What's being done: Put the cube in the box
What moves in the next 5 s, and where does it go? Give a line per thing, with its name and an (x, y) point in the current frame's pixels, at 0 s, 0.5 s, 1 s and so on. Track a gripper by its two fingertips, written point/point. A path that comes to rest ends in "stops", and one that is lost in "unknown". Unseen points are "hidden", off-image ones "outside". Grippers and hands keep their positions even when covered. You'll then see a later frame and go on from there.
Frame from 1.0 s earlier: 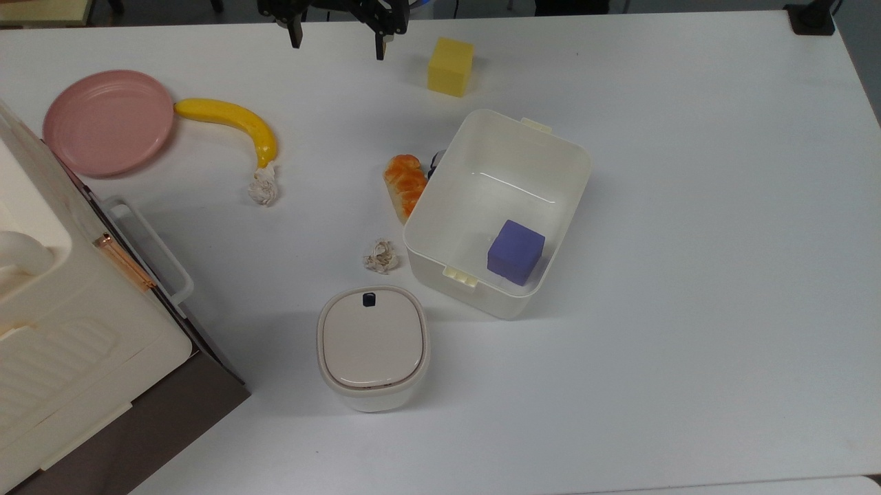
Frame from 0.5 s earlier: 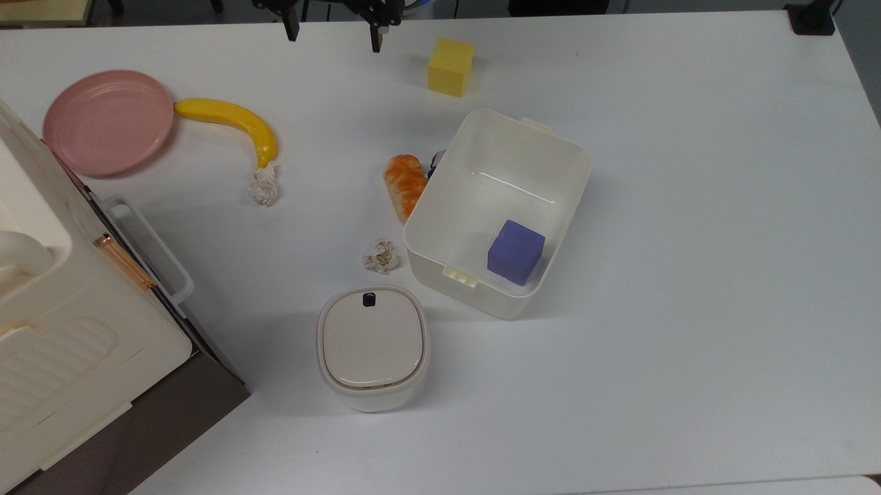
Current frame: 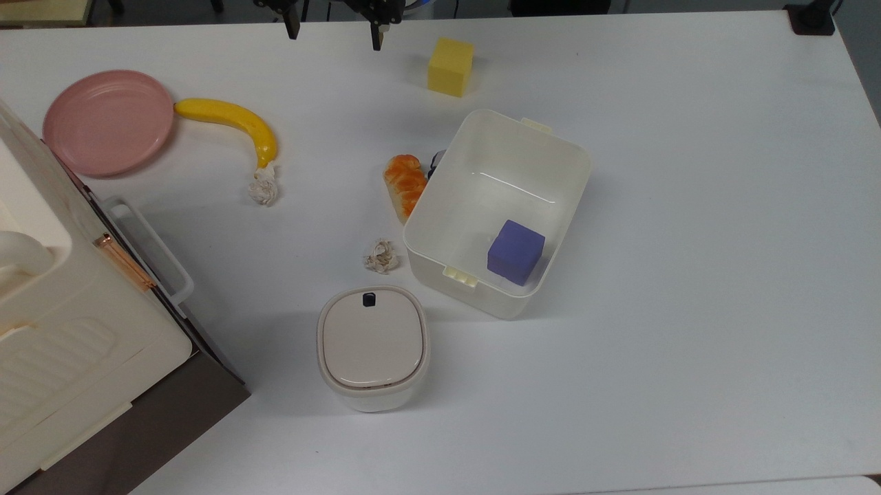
gripper: (298, 36)/(374, 46) (298, 36)/(374, 45) (305, 40)/(381, 44) (342, 51)/(415, 55) (364, 50)/(431, 50) (375, 45)/(441, 45) (398, 38)/(459, 37) (420, 40)/(478, 37) (424, 34)/(480, 31) (421, 40)/(475, 37) (420, 50)/(474, 47)

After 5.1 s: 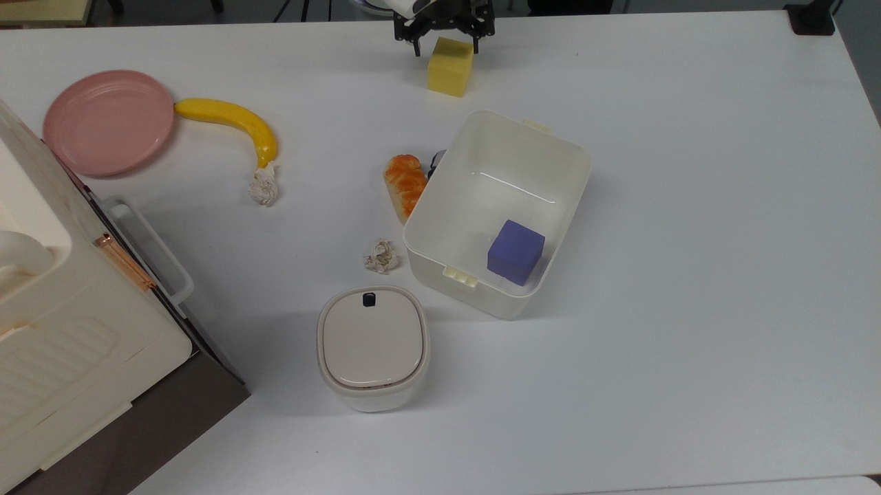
yellow cube: (450, 67) (449, 67) (448, 67) (458, 74) (473, 82) (483, 96) (490, 154) (460, 227) (456, 256) stops
gripper: (421, 52)/(474, 50) (424, 56)/(475, 53) (434, 63)/(466, 61) (442, 72)/(475, 69) (456, 77)/(493, 73) (465, 91)/(505, 86) (472, 148)/(511, 145) (461, 164)/(526, 160) (445, 159)/(513, 158) (363, 93)/(435, 101) (342, 67)/(415, 78)

